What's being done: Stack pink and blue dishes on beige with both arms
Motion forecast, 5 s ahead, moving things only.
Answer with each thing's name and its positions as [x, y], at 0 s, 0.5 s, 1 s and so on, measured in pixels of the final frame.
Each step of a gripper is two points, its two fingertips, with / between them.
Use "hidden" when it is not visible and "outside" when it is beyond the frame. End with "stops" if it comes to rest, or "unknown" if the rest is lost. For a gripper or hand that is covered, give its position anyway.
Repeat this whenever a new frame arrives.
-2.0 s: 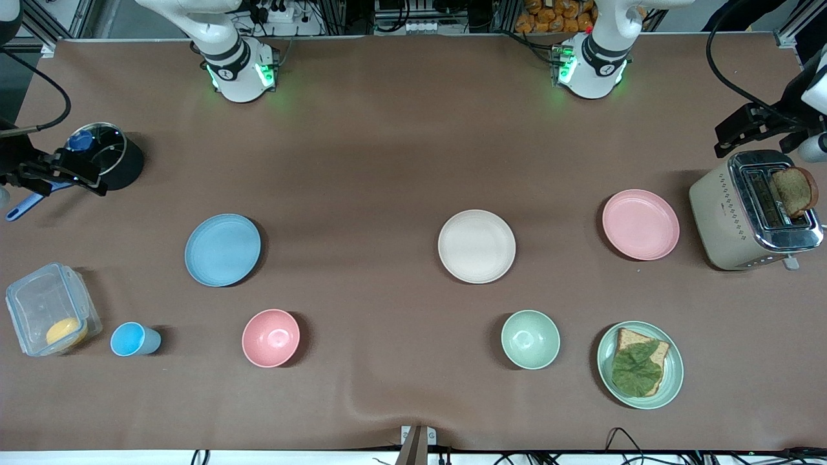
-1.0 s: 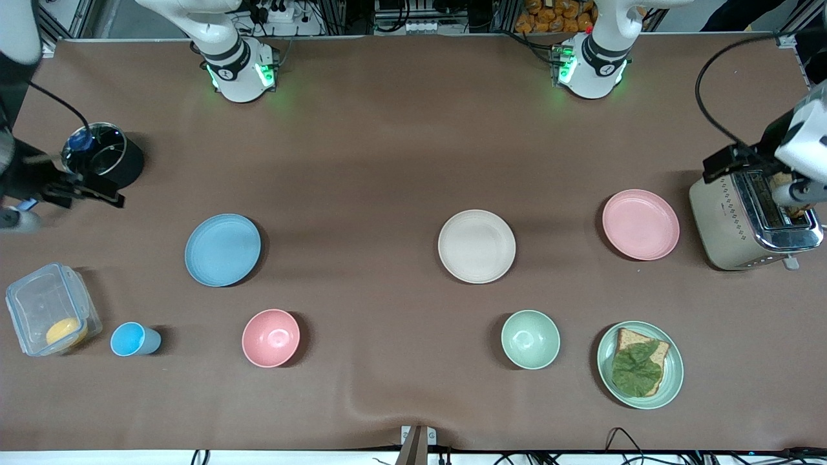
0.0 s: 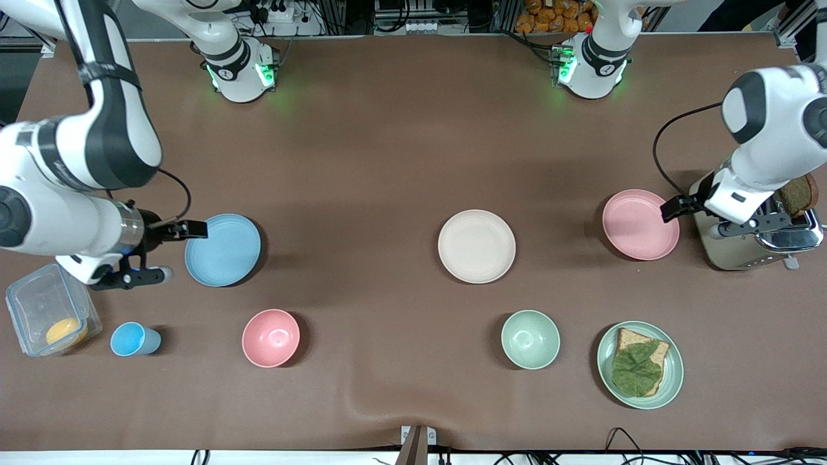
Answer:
blue plate: [222, 249] [222, 249] [222, 249] [222, 249] [224, 249] [228, 250] [239, 252] [251, 255] [267, 257] [321, 245] [354, 238]
pink plate: [641, 225] [641, 225] [641, 225] [641, 225] [641, 225] [640, 234] [613, 240] [578, 243] [539, 245] [500, 248] [498, 244]
robot's left gripper: [666, 220]/[705, 213] [655, 230]/[689, 222] [663, 231]/[696, 223] [658, 231]/[690, 224] [662, 231]/[682, 225] [670, 230]/[673, 229] [661, 243]/[663, 242] [644, 236]/[646, 235] [578, 232]/[580, 232] [536, 239]/[538, 239] [534, 235]/[535, 235]
robot's right gripper: [162, 238]/[204, 233] [163, 258]/[204, 254] [151, 265]/[187, 263] [170, 256]/[203, 254] [185, 251]/[204, 249] [194, 252]/[197, 251] [189, 265]/[191, 264] [187, 274]/[189, 273] [223, 262]/[225, 261] [277, 243]/[280, 243] [314, 230]/[316, 230]

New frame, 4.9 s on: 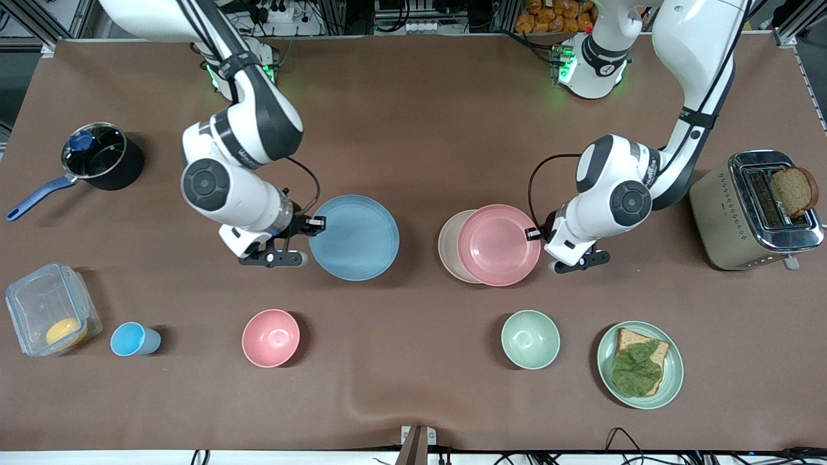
blue plate: [354, 238] [355, 239] [361, 238] [371, 237] [378, 235] [394, 235] [415, 237] [441, 241] [467, 244] [476, 245] [476, 245]
pink plate: [499, 244] [491, 242] [486, 242] [483, 243] stops
robot's left gripper: [534, 236]/[536, 236] [526, 235]/[528, 234] [522, 234]/[523, 234] [518, 235]/[519, 235] [515, 235]/[516, 235] [508, 243]/[531, 239] [566, 232]/[608, 231] [597, 207]/[644, 205] [630, 204]/[679, 199] [676, 186]/[727, 177] [713, 165]/[766, 154]
robot's right gripper: [312, 231]/[314, 231] [314, 230]/[316, 230] [323, 226]/[325, 226] [332, 224]/[334, 224] [338, 222]/[340, 222] [345, 222]/[347, 222] [396, 217]/[398, 218] [436, 219]/[438, 220] [442, 225]/[446, 226] [415, 236]/[440, 244] [300, 265]/[336, 265]

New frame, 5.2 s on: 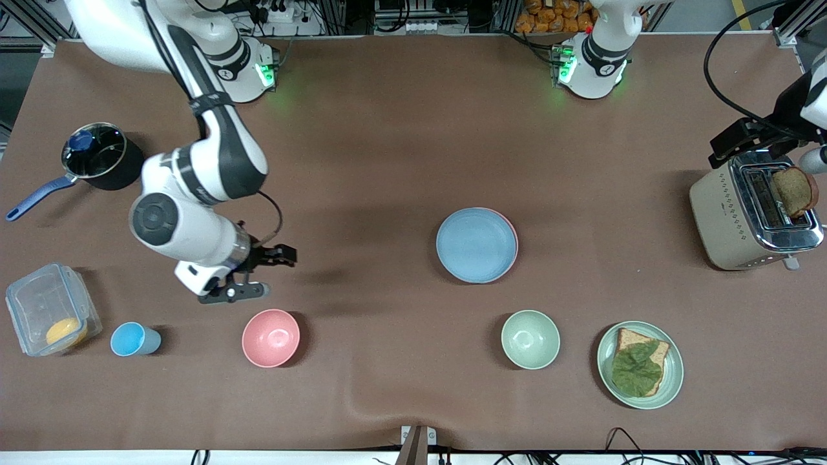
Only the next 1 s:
robot's left gripper: [713, 165]/[767, 156] [729, 166]/[784, 159] [728, 171]/[784, 166]
robot's right gripper: [257, 268]/[294, 263] [136, 251]/[175, 240] [104, 190]/[148, 188]

